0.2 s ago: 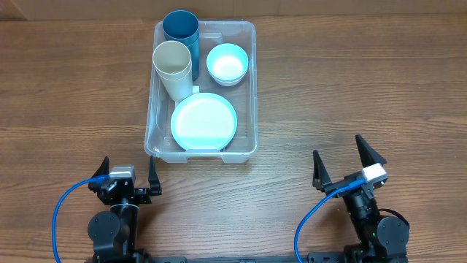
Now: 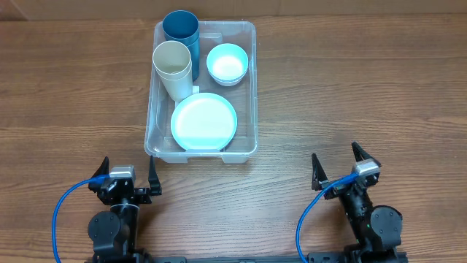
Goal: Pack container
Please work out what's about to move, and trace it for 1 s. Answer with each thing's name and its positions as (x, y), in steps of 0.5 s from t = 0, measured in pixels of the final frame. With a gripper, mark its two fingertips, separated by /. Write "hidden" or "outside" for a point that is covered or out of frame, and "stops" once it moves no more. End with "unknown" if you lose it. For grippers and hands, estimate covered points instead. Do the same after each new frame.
robot's right gripper: (313, 155)/(351, 144) (320, 152)/(358, 145) (322, 151)/(361, 145)

